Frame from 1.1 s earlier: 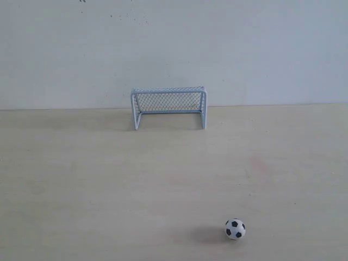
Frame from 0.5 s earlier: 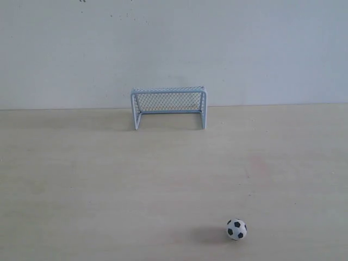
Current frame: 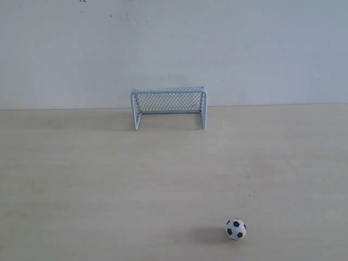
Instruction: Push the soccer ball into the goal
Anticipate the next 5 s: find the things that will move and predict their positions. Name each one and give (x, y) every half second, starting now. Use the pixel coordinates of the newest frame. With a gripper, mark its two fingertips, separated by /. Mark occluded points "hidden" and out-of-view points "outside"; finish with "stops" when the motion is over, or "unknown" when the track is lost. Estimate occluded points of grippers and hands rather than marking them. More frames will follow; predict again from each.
small black-and-white soccer ball: (236, 229) (236, 229) (236, 229) hidden hidden hidden hidden (176, 145) (139, 131) (125, 148) (111, 163)
robot's right gripper: outside outside (271, 188)/(271, 188) (250, 253)/(250, 252) (249, 256)/(249, 256) outside outside (200, 115)/(200, 114) (243, 194)/(242, 194) outside (228, 255)/(228, 255)

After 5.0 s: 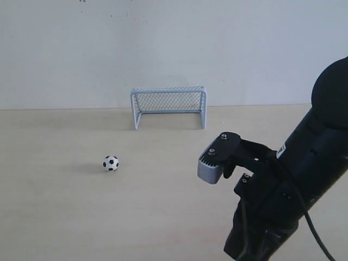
small black-and-white soccer ball: (111, 163) (88, 185) (65, 207) hidden hidden hidden hidden hidden hidden hidden hidden
robot's right gripper: (228, 255)/(228, 255) (216, 204)/(216, 204) (220, 154)/(221, 154) (296, 163)/(296, 163) outside outside outside outside outside outside outside

